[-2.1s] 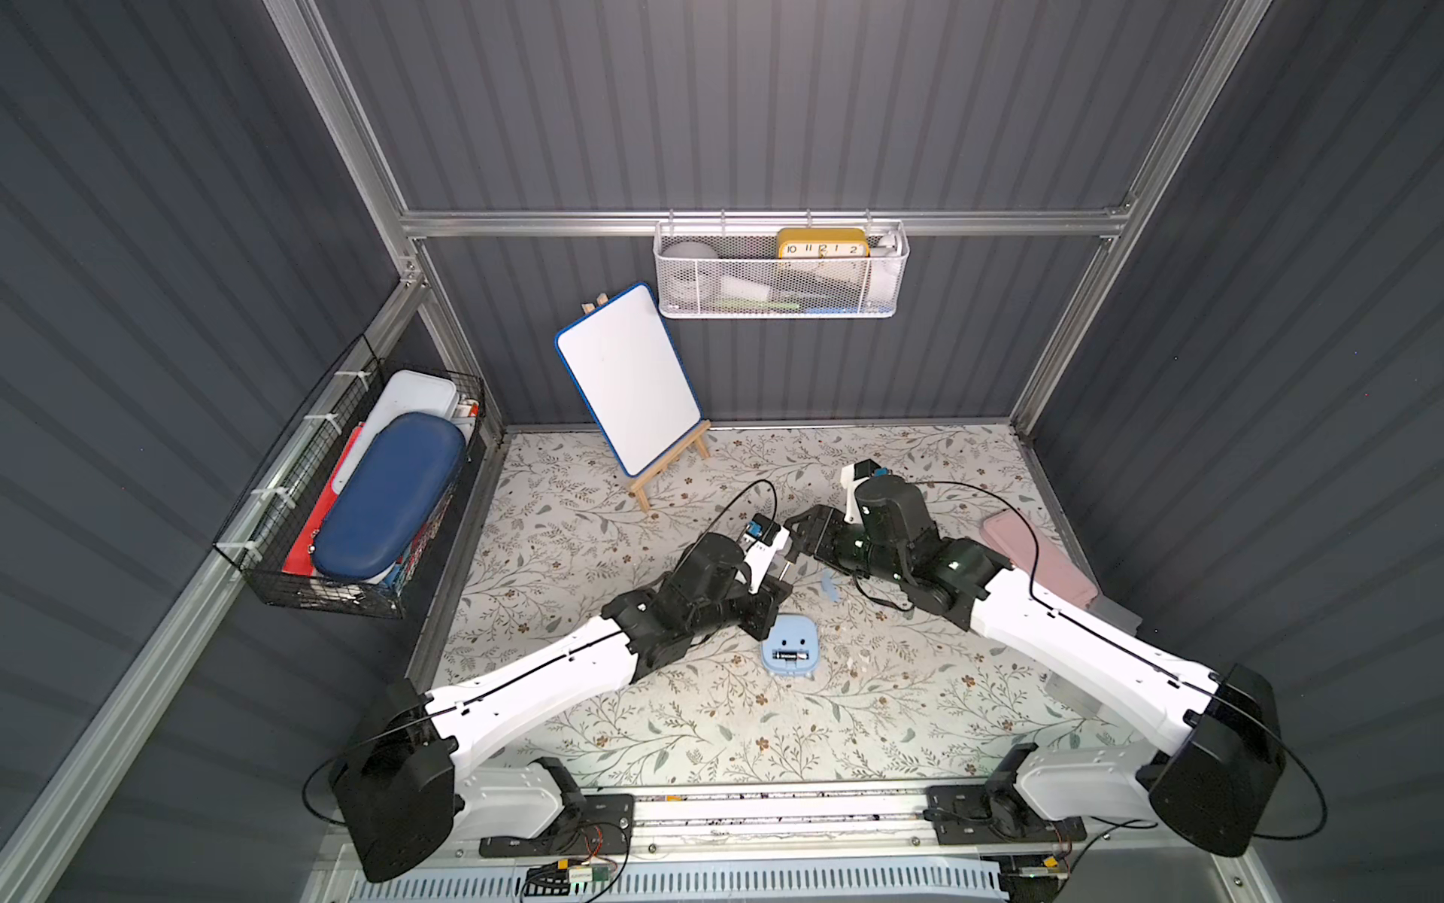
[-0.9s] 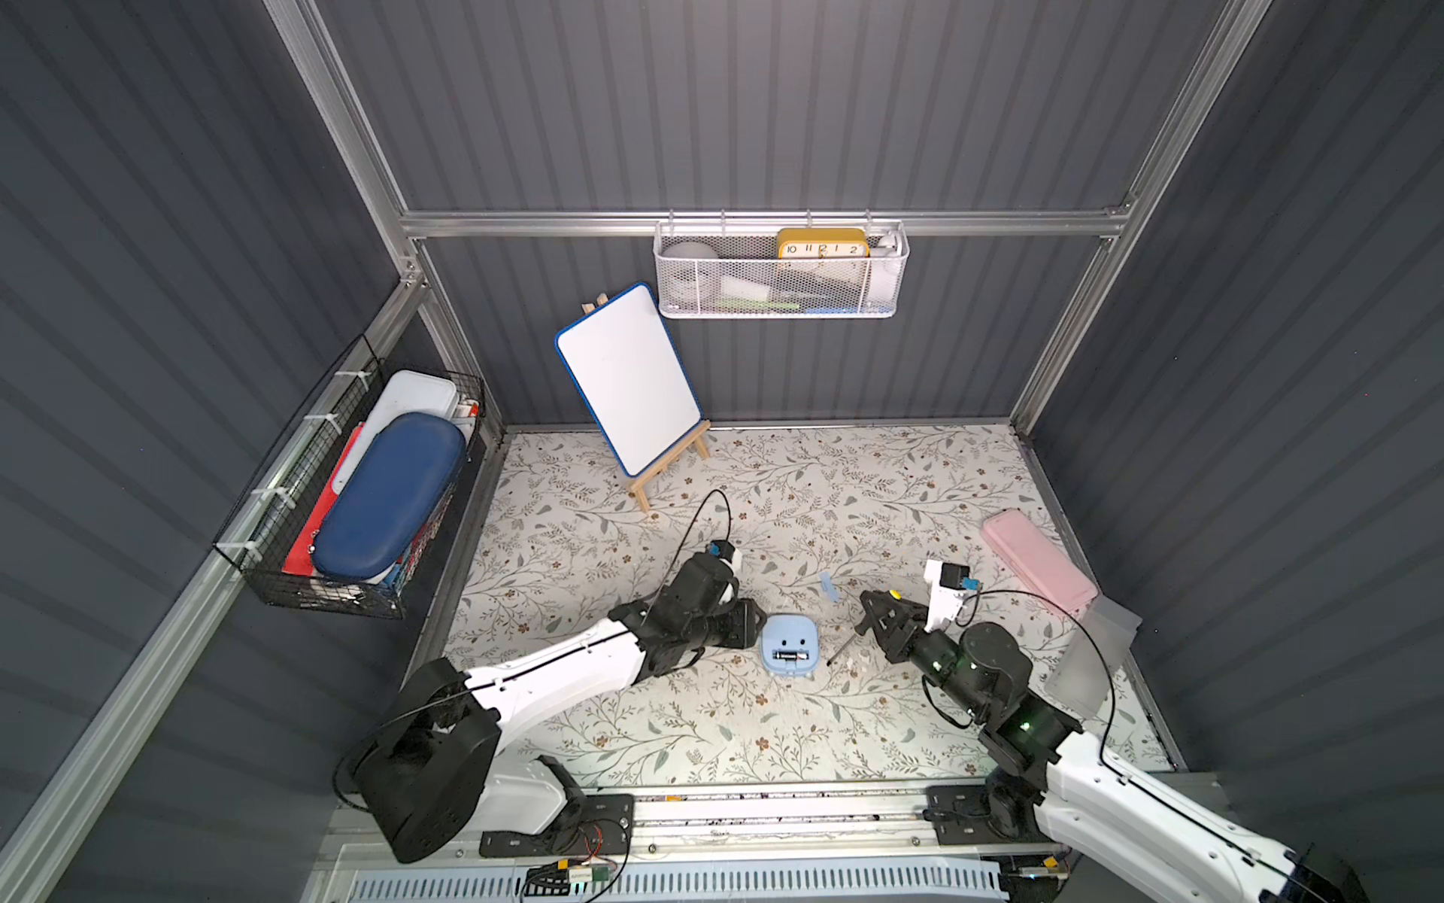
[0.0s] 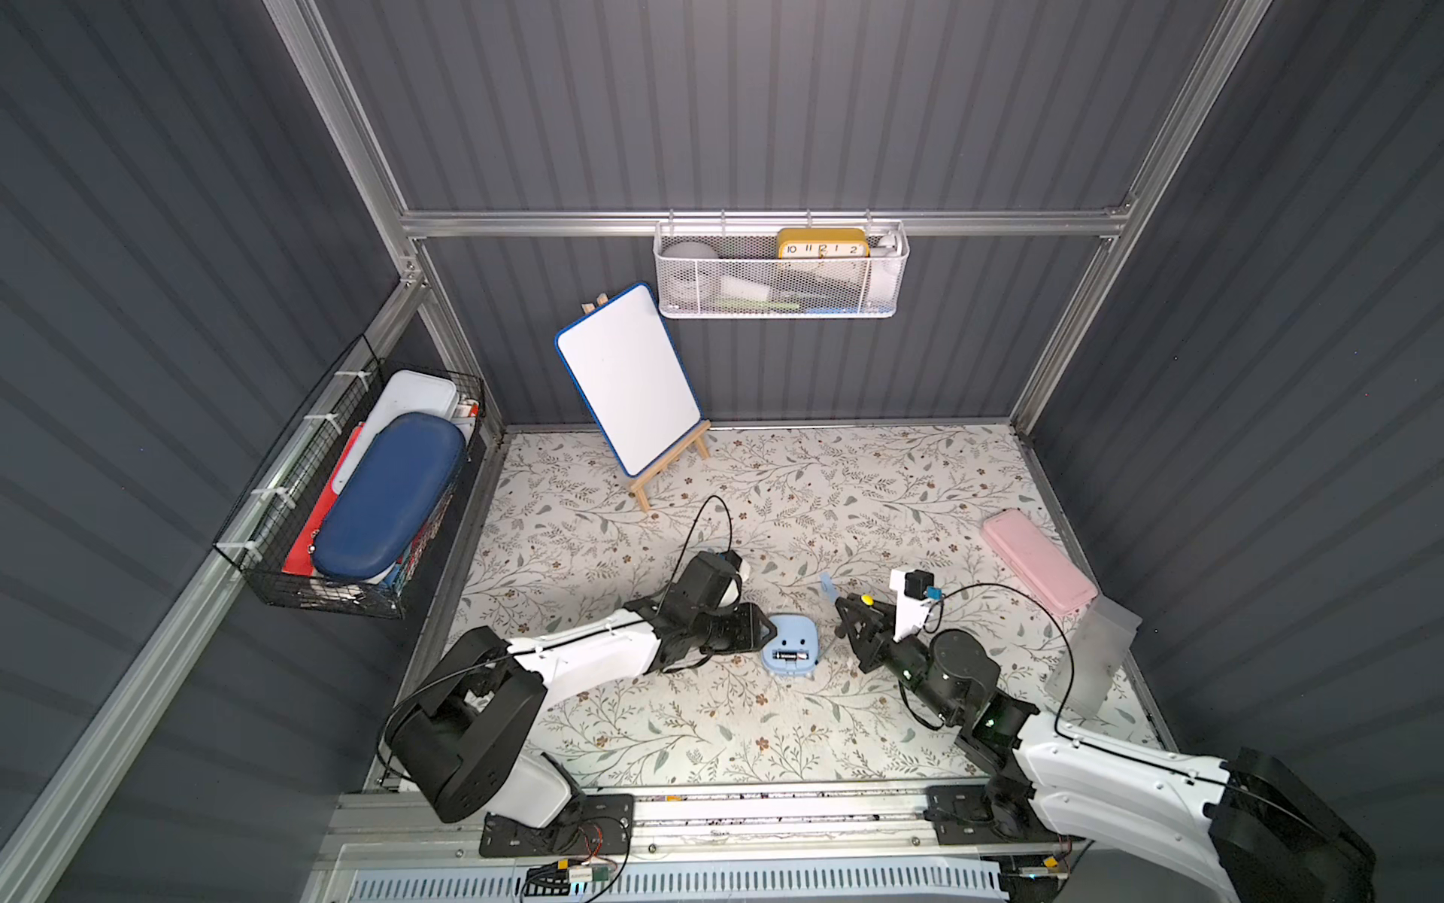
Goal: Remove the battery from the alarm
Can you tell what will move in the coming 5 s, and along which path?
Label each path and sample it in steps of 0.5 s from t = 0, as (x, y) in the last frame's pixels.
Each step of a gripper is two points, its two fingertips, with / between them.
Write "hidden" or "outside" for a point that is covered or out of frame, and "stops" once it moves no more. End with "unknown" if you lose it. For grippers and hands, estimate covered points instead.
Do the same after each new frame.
robot's left gripper: (760, 629)/(774, 628) (759, 638)/(768, 637) (763, 635)/(764, 635) (762, 636)/(762, 636) (767, 656)/(768, 656) (761, 651)/(762, 651) (773, 631)/(776, 631) (782, 635)/(784, 635) stops

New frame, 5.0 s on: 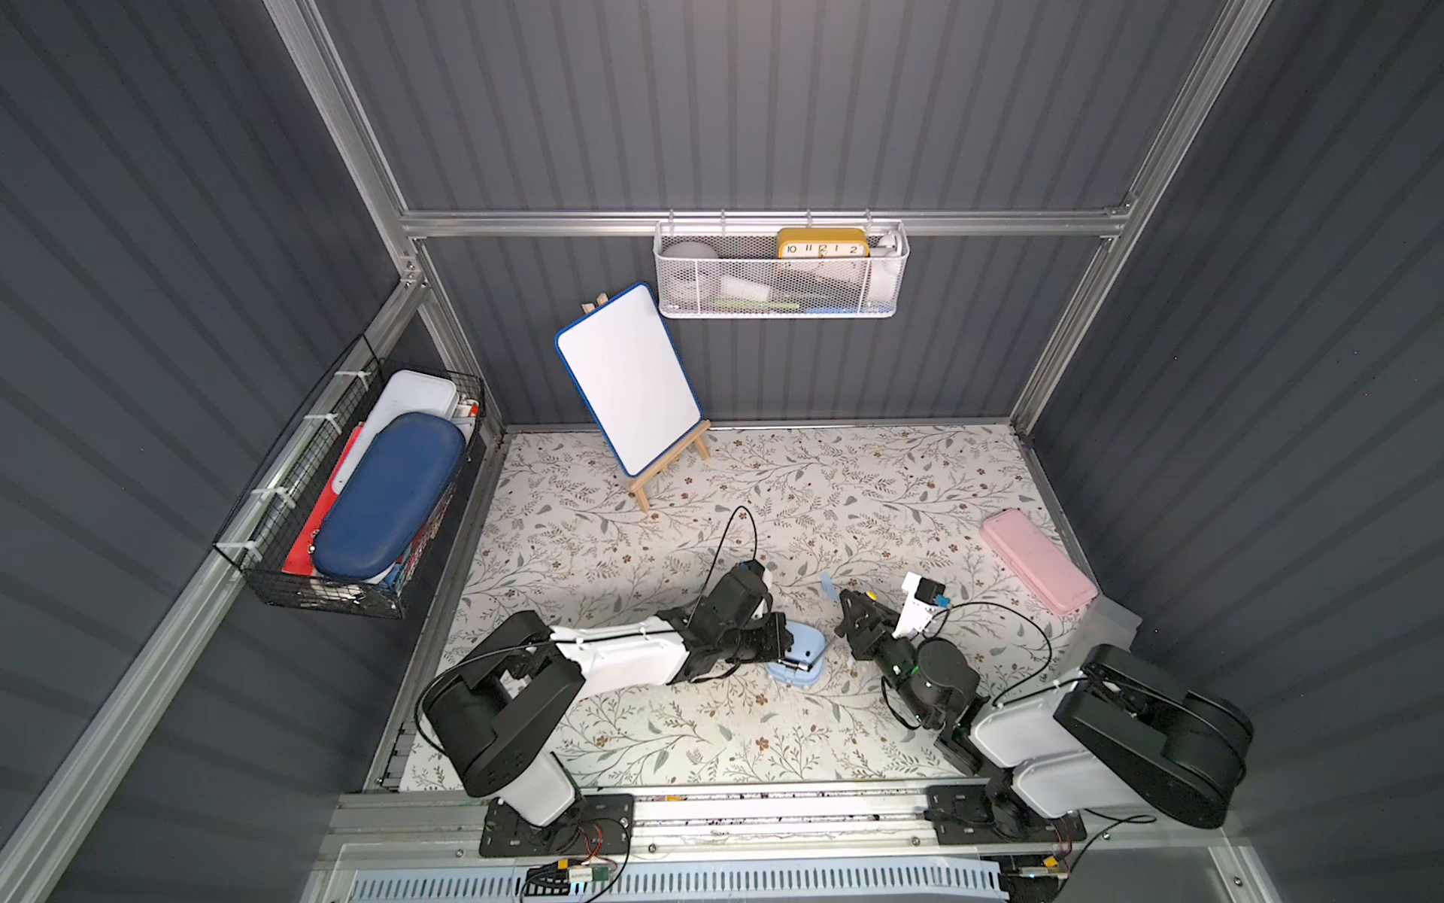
black and yellow screwdriver: (842, 630) (842, 628) (854, 606) (885, 632) (880, 634) stops
robot's left gripper: (788, 636)/(789, 636) (787, 637)/(788, 637) (781, 639)/(782, 639) (742, 612)/(766, 610) (728, 617)/(756, 614) (726, 612)/(760, 609) (728, 610)/(764, 606) (720, 596)/(757, 593) stops
robot's right gripper: (841, 593)/(849, 594) (841, 591)/(849, 591) (861, 564)/(872, 566) (875, 603)/(889, 605) (869, 613)/(883, 614) (863, 610)/(887, 610) (857, 612)/(890, 612) (801, 643)/(830, 626) (793, 673)/(819, 653) (789, 675)/(812, 657) (791, 673)/(808, 659)

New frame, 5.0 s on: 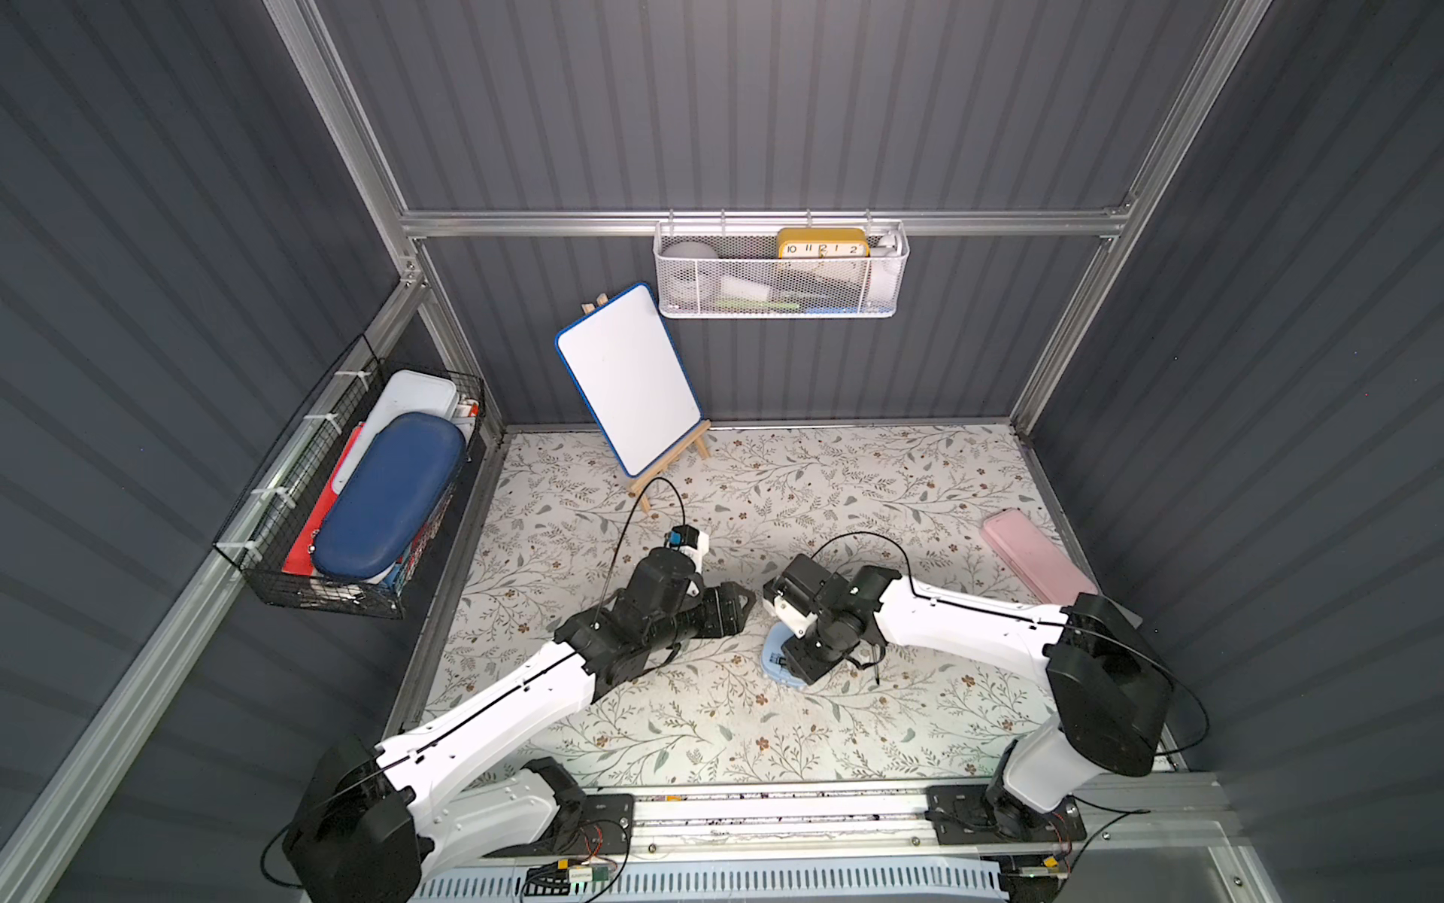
robot's left gripper: (715, 595)/(752, 595) (714, 596)/(751, 596) (714, 596)/(751, 596) (714, 597)/(751, 597) (715, 598)/(751, 597) (716, 596)/(752, 596) (717, 594)/(753, 595) (714, 586)/(751, 587) (733, 577)/(751, 577) (748, 602)/(749, 602) (753, 637)/(754, 637)
robot's right gripper: (791, 673)/(808, 660) (790, 674)/(801, 665) (790, 678)/(797, 673) (796, 670)/(802, 665) (823, 645)/(829, 642) (851, 621)/(853, 620) (901, 532)/(925, 535) (921, 513)/(947, 518) (874, 559)/(875, 559) (833, 678)/(834, 678) (813, 673)/(815, 673)

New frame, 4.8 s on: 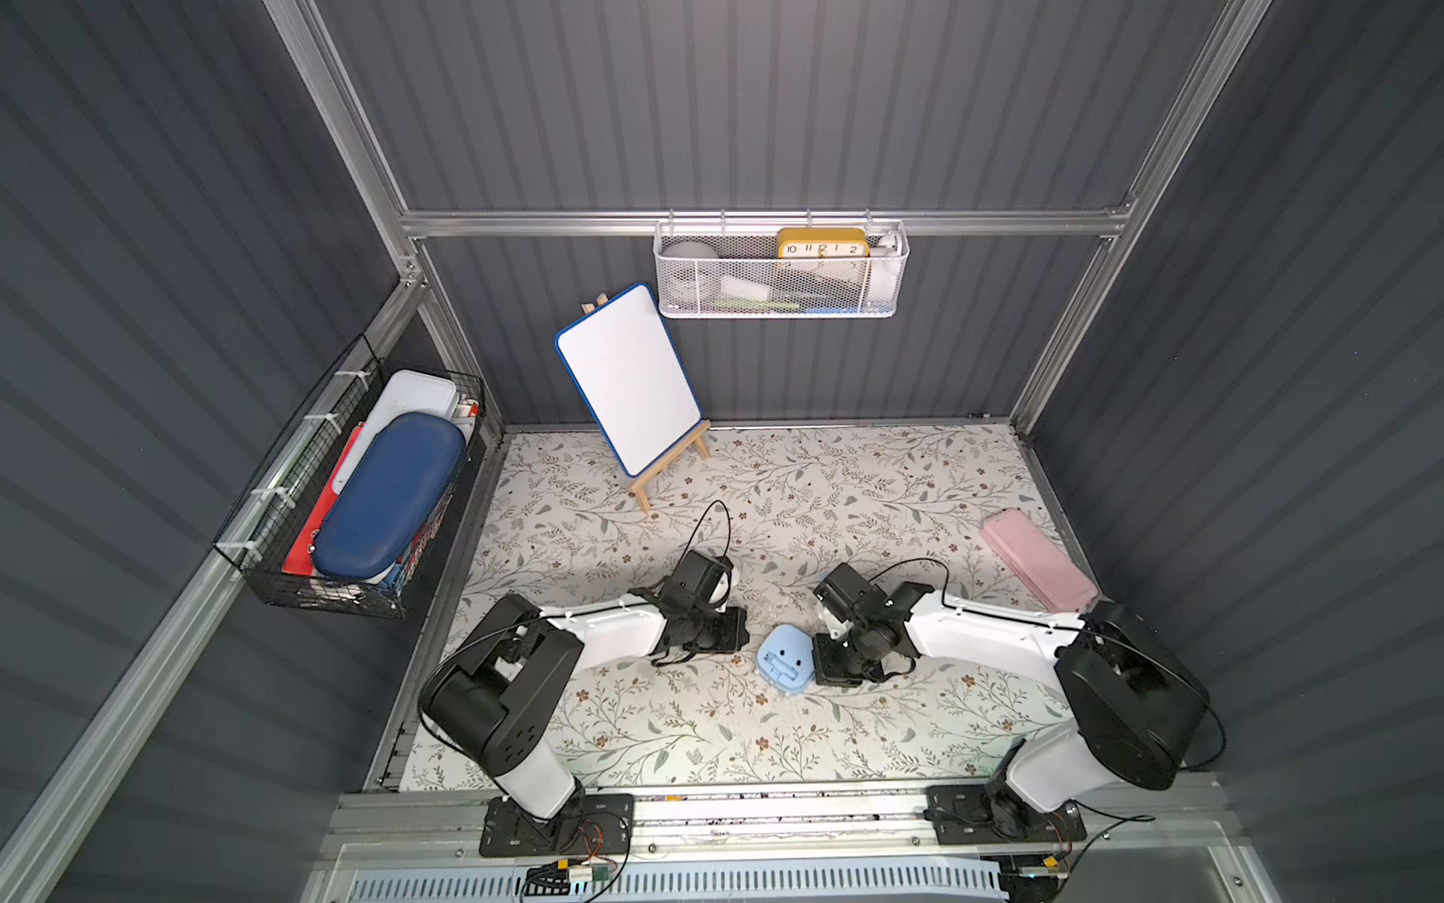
light blue alarm clock: (787, 659) (781, 646) (781, 641) stops
small light blue battery cover: hidden hidden (830, 589) (830, 589) hidden hidden (831, 590) (828, 591) (816, 591) (803, 591) (756, 590)
robot's left gripper: (745, 634)/(746, 634) (747, 648)/(748, 648) (773, 673)/(774, 673) (781, 665)/(782, 665) (746, 632)/(747, 632) (721, 632)/(722, 632) (714, 622)/(734, 621) (714, 620)/(735, 619) (713, 618)/(734, 617) (726, 569)/(749, 571) (718, 586)/(741, 587)
robot's right gripper: (818, 682)/(820, 682) (808, 648)/(810, 648) (762, 597)/(764, 597) (815, 602)/(817, 601) (811, 636)/(813, 635) (818, 603)/(824, 603) (822, 579)/(833, 577) (818, 585)/(828, 583) (821, 586)/(823, 586) (798, 578)/(800, 577) (752, 601)/(753, 602)

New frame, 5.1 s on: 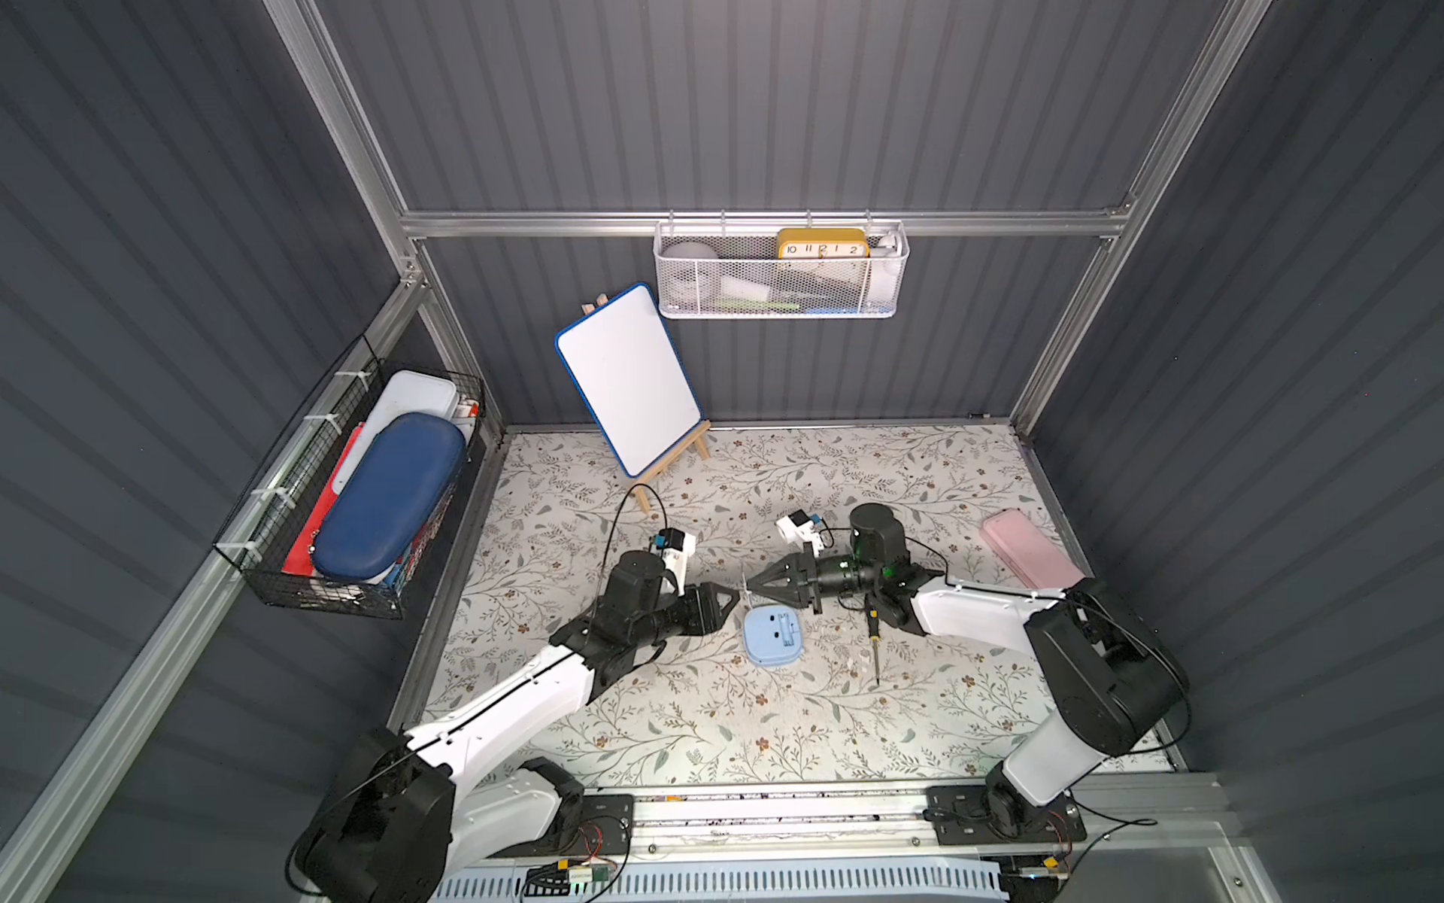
small light blue battery cover: (745, 589) (747, 542) (758, 607) hidden hidden hidden hidden hidden hidden hidden hidden
robot's left gripper: (713, 592)/(736, 592) (700, 575)/(720, 583) (696, 570)/(719, 577) (694, 573)/(718, 580) (693, 575)/(718, 582) (707, 597)/(728, 599) (735, 606)/(749, 607) (740, 612)/(750, 611) (741, 608)/(748, 607) (741, 602)/(743, 602) (737, 597)/(738, 597)
robot's right gripper: (749, 588)/(749, 589) (747, 542)/(747, 544) (758, 605)/(759, 605) (777, 659)/(778, 658) (761, 638)/(763, 637) (778, 635)/(779, 634) (768, 631)/(769, 630) (760, 623)/(761, 621) (745, 627)/(746, 625) stops

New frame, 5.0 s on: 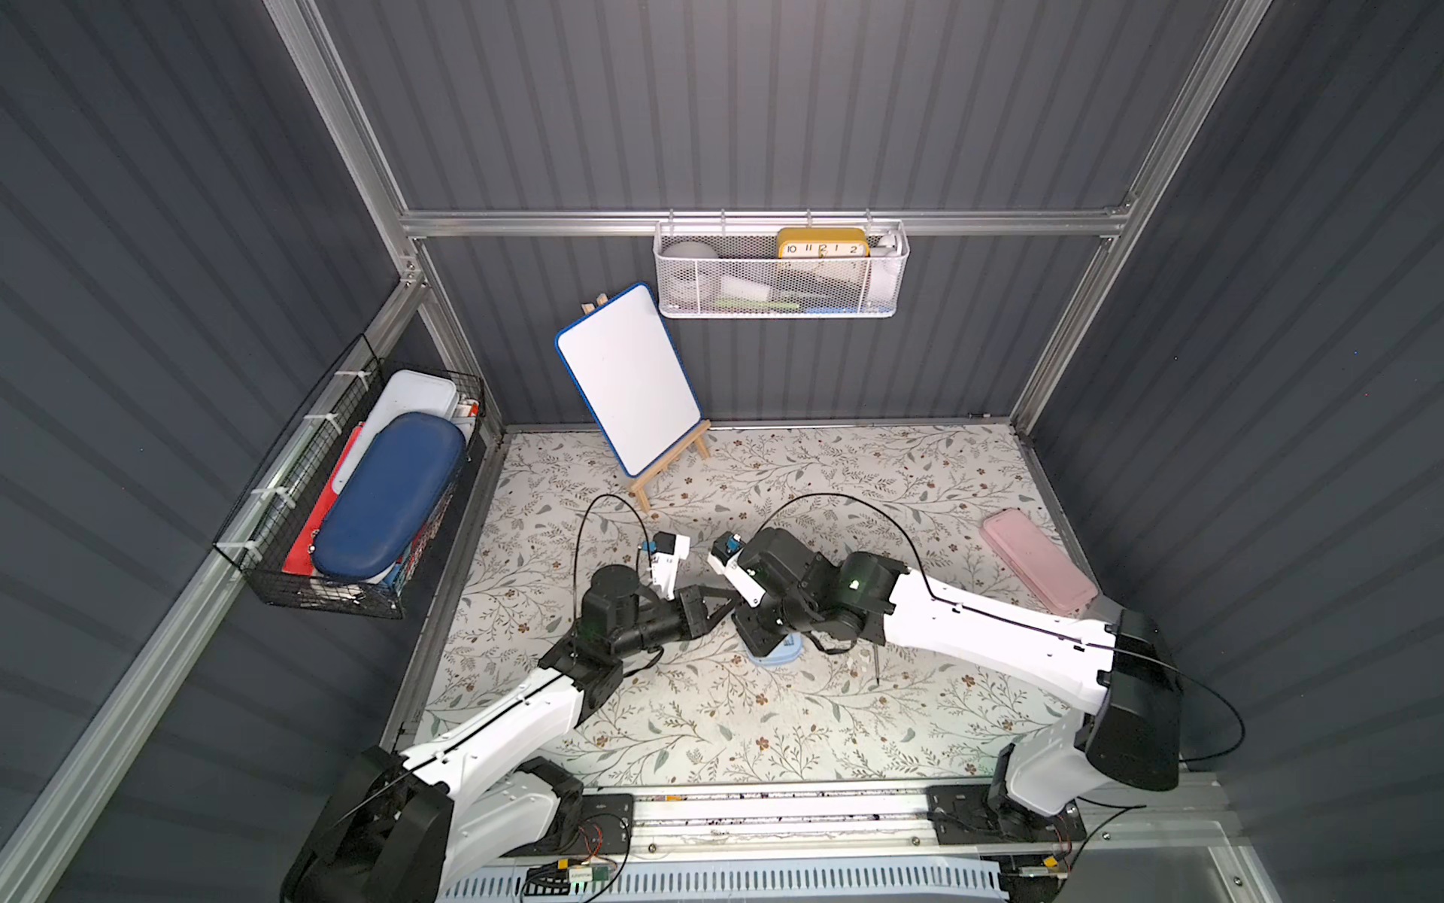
robot's left gripper: (736, 597)/(737, 597) (727, 588)/(727, 588) (722, 572)/(723, 571) (717, 575)/(719, 574) (714, 574)/(716, 573) stops
robot's right gripper: (735, 621)/(737, 619) (724, 623)/(745, 605) (749, 634)/(764, 616) (730, 630)/(748, 606) (719, 615)/(739, 591) (723, 602)/(730, 594) (748, 592)/(762, 579) (731, 631)/(757, 598) (707, 614)/(726, 592) (711, 592)/(714, 590) (714, 591)/(715, 589)

